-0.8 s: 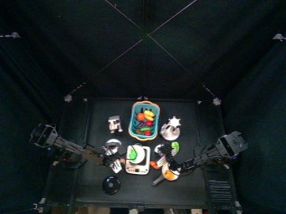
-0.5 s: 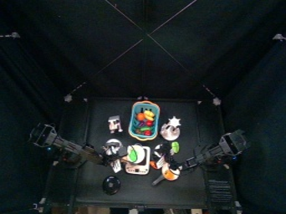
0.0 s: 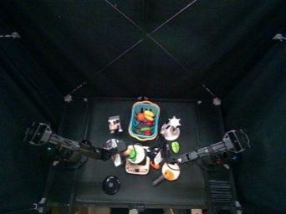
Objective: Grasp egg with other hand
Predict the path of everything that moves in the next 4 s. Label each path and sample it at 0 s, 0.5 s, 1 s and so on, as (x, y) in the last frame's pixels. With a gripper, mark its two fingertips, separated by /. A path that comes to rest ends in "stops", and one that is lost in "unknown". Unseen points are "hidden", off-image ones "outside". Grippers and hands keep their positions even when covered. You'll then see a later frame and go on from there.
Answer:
tan egg: (127, 152) (130, 151) (133, 149) (137, 147) (138, 147) (138, 147) (139, 148) stops
robot's left gripper: (128, 149)/(130, 158) (132, 147)/(133, 157) (134, 145)/(134, 155) (137, 145)/(138, 155) (139, 145)/(139, 155) stops
robot's right gripper: (145, 154)/(150, 149) (140, 149)/(144, 145) (138, 149)/(142, 145) (136, 150)/(141, 145) (135, 151)/(140, 146) (135, 149)/(139, 146) stops

